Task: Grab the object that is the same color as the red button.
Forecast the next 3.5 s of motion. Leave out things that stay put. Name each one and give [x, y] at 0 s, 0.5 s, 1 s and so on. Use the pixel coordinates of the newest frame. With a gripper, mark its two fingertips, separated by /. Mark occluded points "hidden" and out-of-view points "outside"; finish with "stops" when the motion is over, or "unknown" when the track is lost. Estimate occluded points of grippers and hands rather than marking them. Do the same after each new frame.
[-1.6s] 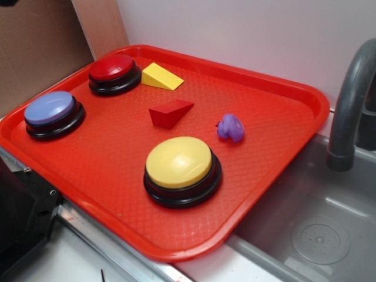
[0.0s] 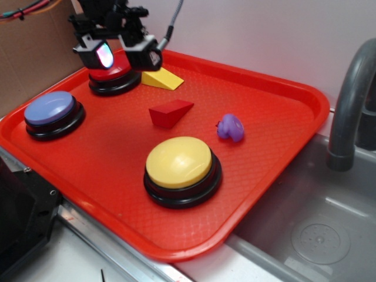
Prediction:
red wedge block: [169, 113] [169, 113] [169, 116] [168, 119] [168, 120] [168, 119] [160, 111] [127, 57]
robot's right gripper: [111, 68]/[149, 67] [133, 87]/[169, 92] [154, 108]/[190, 113] [162, 115]/[194, 124] [148, 109]/[172, 126] [152, 118]/[173, 136] [155, 118]/[172, 131] [115, 55]/[137, 65]

